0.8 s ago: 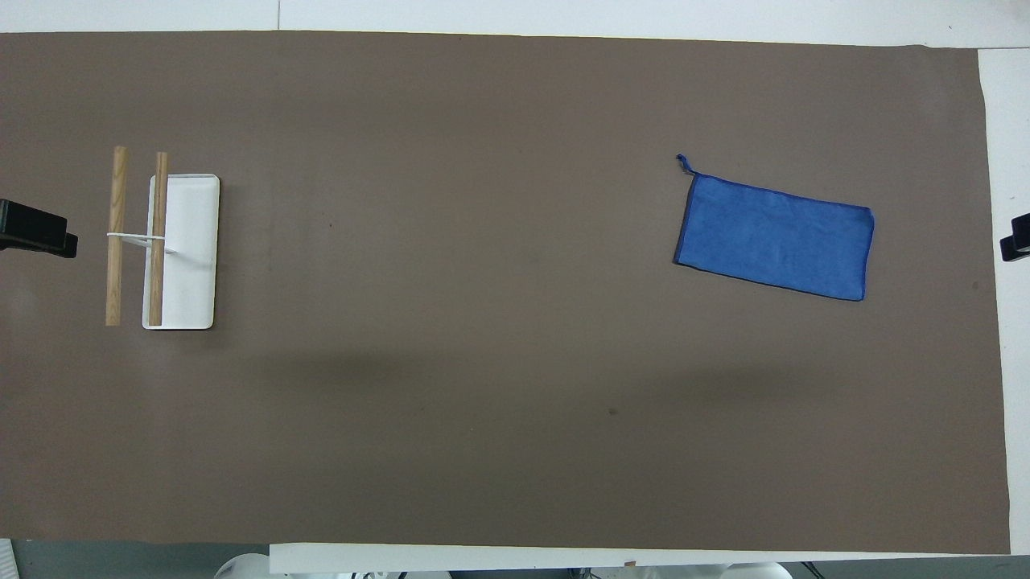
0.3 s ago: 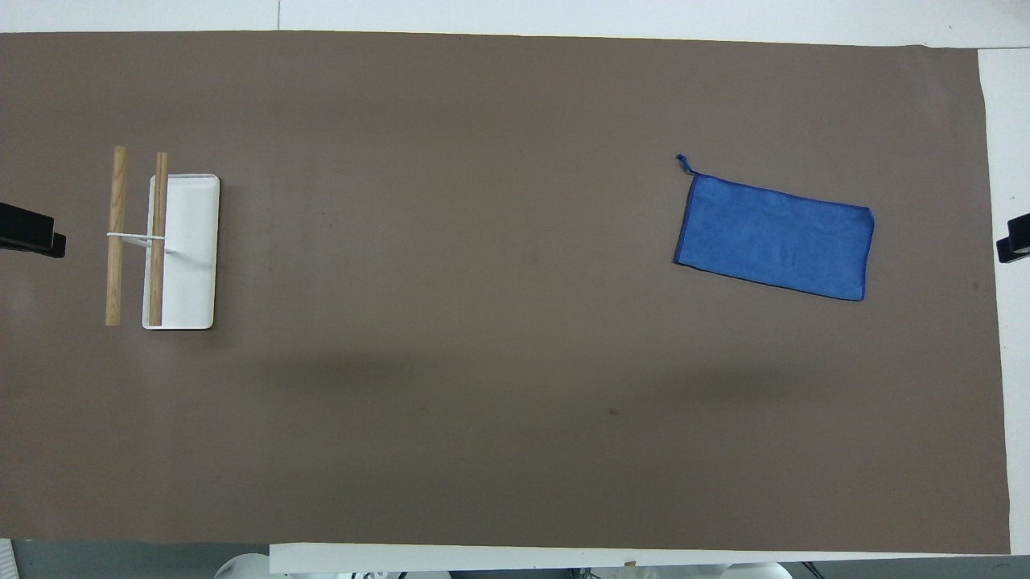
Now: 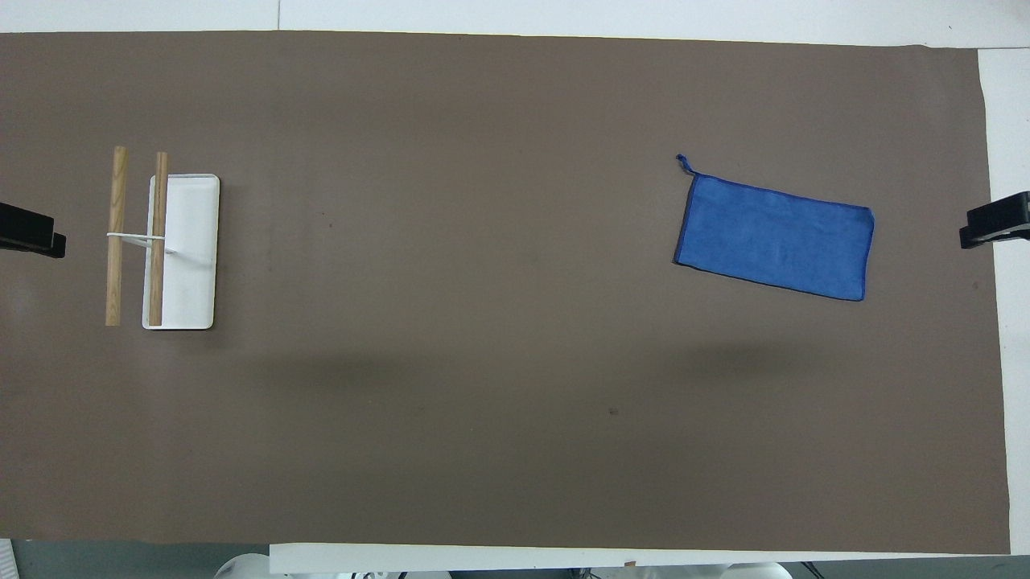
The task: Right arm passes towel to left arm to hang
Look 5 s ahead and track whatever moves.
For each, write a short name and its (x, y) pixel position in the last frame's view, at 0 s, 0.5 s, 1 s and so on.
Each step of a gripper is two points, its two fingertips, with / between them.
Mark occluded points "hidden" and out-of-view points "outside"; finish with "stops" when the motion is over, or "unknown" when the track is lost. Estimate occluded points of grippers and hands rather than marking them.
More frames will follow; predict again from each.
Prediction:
blue towel: (774, 236) (774, 236) (774, 236) (774, 236) (774, 236) (768, 235) (735, 219) (649, 220) (526, 237) (462, 246) (437, 246)
robot's left gripper: (47, 247)/outside (47, 247)/outside (47, 247)/outside (47, 247)/outside (47, 247)/outside (47, 247)/outside (37, 269)/outside (55, 250)/outside (211, 226)/(146, 279) (328, 201)/(294, 267) (376, 203)/(348, 268)
robot's right gripper: outside/(975, 241) (863, 201)/(794, 200) (803, 220)/(744, 216) (798, 243)/(744, 238) (798, 257)/(747, 252) (783, 259)/(756, 257) (764, 247)/(761, 247) (671, 207)/(668, 205) (536, 214)/(534, 211) (470, 218)/(469, 214) (460, 219)/(458, 215)

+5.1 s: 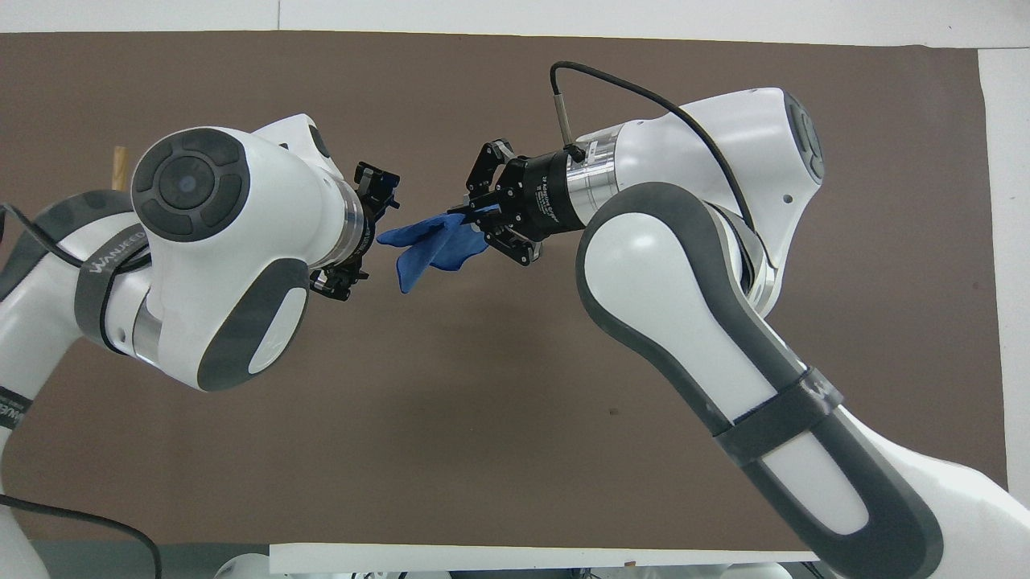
blue towel: (435, 246) (436, 247) (436, 249) (426, 262) (388, 273) (287, 280) (219, 263) (135, 226) (129, 226) (131, 238) (155, 238)
robot's left gripper: (385, 206)/(357, 270) (392, 222)/(377, 254) (387, 236)/(386, 239) (386, 236)/(385, 237) (364, 248)/(364, 250) (217, 253)/(215, 254) (113, 232)/(111, 233) (16, 191)/(14, 192) outside outside (16, 236)/outside
robot's right gripper: (456, 220)/(454, 216) (456, 222)/(454, 218) (456, 220)/(455, 216) (454, 232)/(446, 211) (592, 204)/(542, 158) (902, 176)/(827, 163) outside/(958, 195) outside/(964, 245) stops

